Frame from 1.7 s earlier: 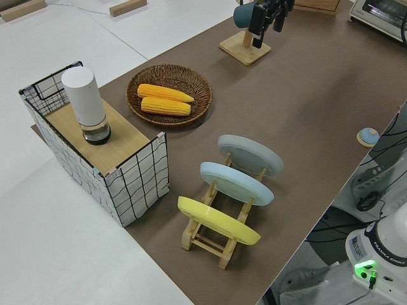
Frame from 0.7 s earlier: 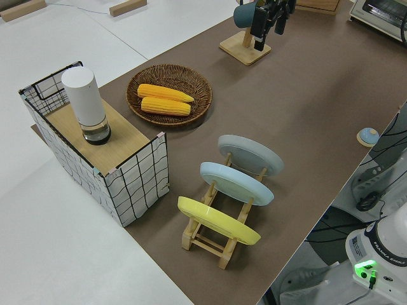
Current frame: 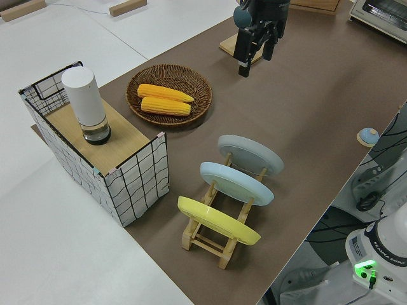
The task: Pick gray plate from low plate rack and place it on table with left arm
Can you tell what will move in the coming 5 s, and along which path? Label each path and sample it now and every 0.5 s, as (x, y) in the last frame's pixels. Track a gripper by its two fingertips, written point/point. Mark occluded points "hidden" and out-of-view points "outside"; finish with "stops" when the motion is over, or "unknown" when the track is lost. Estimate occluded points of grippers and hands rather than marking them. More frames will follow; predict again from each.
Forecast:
gray plate: (251, 155) (251, 155) (251, 155) (251, 155) (251, 155) (252, 155) (252, 156) (253, 151) (254, 145) (254, 139) (269, 116)
robot's left gripper: (264, 60)/(243, 75) (260, 91)/(238, 109) (254, 111)/(233, 128) (249, 129)/(230, 149) (250, 137)/(236, 151) (247, 144)/(241, 151) (244, 147)/(242, 150) (243, 148)/(241, 150) (241, 144)/(239, 146) (242, 134)/(240, 136) (255, 110)/(254, 112)

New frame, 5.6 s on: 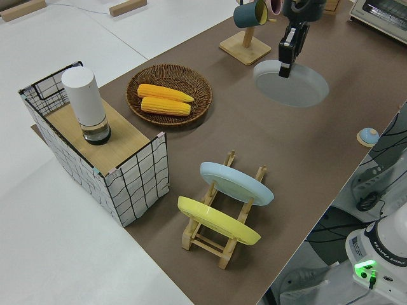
gray plate: (291, 83) (288, 91) (286, 99) (286, 102) (286, 105) (285, 109) (281, 117) (277, 124) (273, 129) stops
robot's left gripper: (285, 74)/(284, 75) (291, 77)/(290, 79) (280, 95)/(279, 96) (282, 100)/(281, 102) (283, 105)/(282, 107) (283, 104)/(282, 107) (286, 95)/(280, 110) (283, 83)/(275, 100) (287, 45)/(277, 62) (290, 18)/(277, 34) (276, 26)/(261, 42)

